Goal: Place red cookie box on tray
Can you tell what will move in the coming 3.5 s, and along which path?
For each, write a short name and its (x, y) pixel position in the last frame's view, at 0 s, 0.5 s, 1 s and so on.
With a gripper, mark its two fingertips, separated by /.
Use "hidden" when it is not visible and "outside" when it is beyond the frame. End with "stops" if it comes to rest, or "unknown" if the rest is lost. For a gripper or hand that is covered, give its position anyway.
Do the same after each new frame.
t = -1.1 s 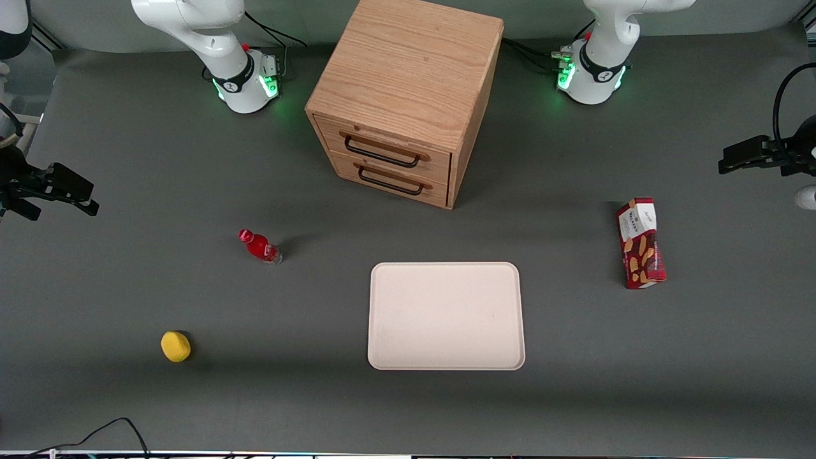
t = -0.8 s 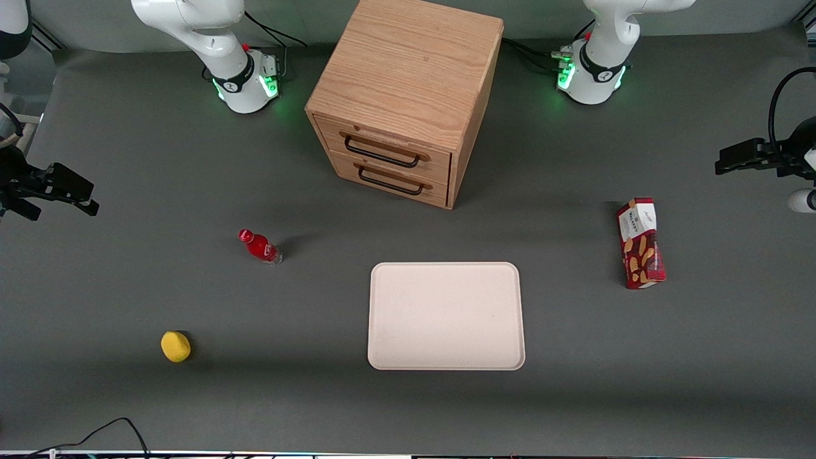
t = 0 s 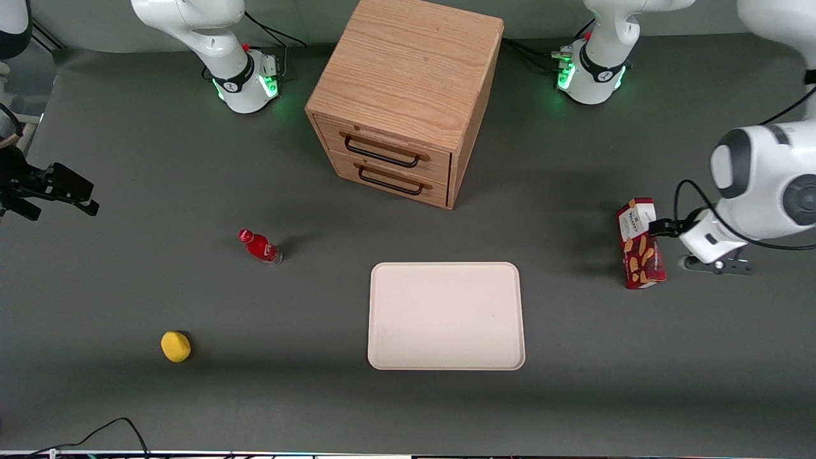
red cookie box: (641, 244) (642, 244) (658, 247) (605, 271) (551, 294) (509, 312) stops
right gripper: (651, 222)/(650, 233) (637, 223)/(637, 236) (655, 227)/(655, 240) (598, 250)/(598, 262) (541, 272)/(541, 284) (499, 290)/(498, 302) (538, 268)/(537, 280) (621, 203)/(622, 219)

